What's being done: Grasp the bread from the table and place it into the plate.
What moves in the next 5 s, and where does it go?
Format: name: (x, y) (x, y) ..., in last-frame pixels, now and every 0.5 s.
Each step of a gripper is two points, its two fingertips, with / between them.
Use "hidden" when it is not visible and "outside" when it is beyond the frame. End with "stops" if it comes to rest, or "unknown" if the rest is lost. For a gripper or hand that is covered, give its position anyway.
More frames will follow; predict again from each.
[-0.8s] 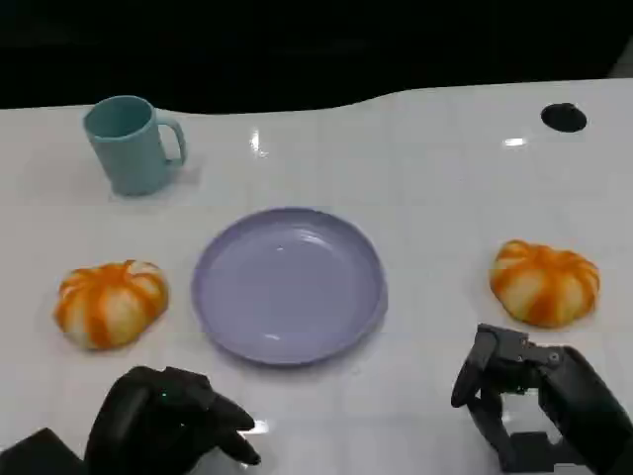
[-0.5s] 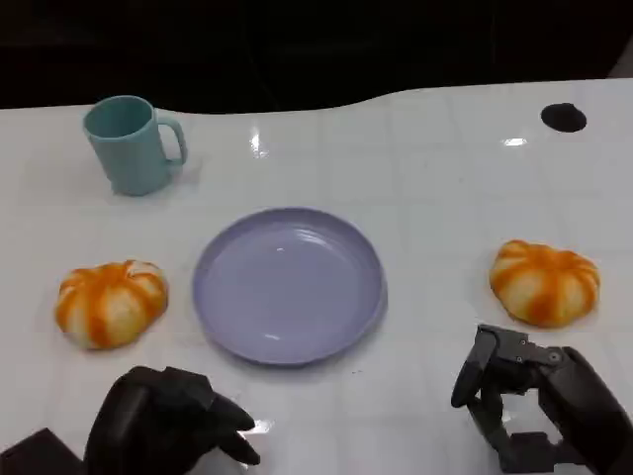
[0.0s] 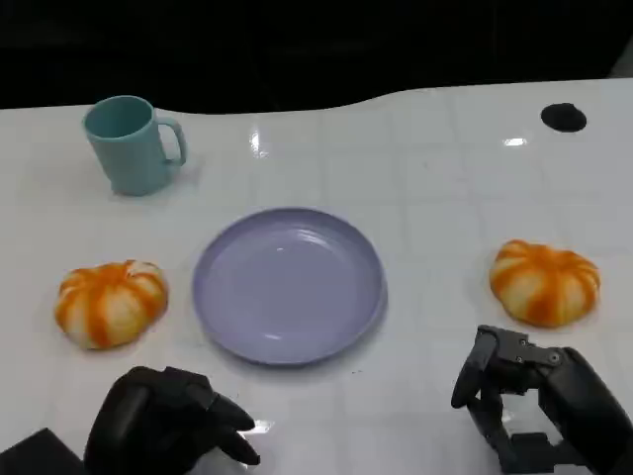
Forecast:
orange striped bread roll: (544, 283) (544, 283) (544, 283) (544, 283) (544, 283) (544, 283) (540, 281) (536, 278) (523, 270) (464, 253) (381, 253)
right gripper: (469, 400)/(455, 405) (462, 389)/(447, 389) (462, 350)/(439, 300) (506, 335)/(477, 243) (523, 328)/(485, 228) (530, 331)/(491, 242) (528, 328)/(492, 252) (523, 321)/(491, 259) (513, 312)/(485, 263) (463, 304)/(434, 254) (384, 303)/(353, 253)

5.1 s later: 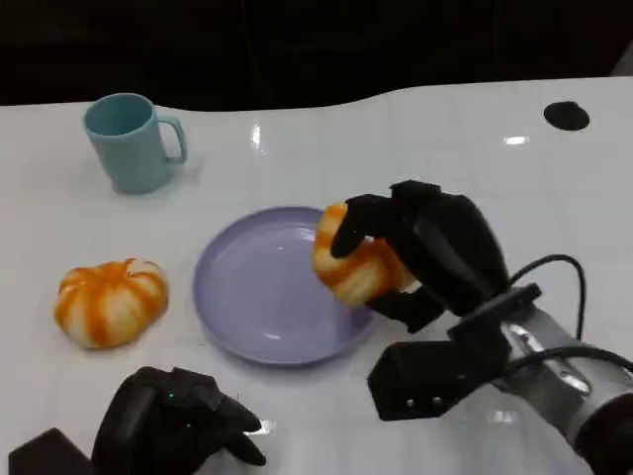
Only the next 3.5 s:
orange striped bread roll: (363, 254) (319, 279) (276, 304) (267, 309) stops
right gripper: (367, 303)/(335, 253) (331, 306)/(294, 243) (296, 310)/(253, 234) (329, 319)/(291, 251) (380, 329)/(348, 275) (433, 348)/(408, 328) (466, 378)/(448, 380) (473, 392)/(458, 393)

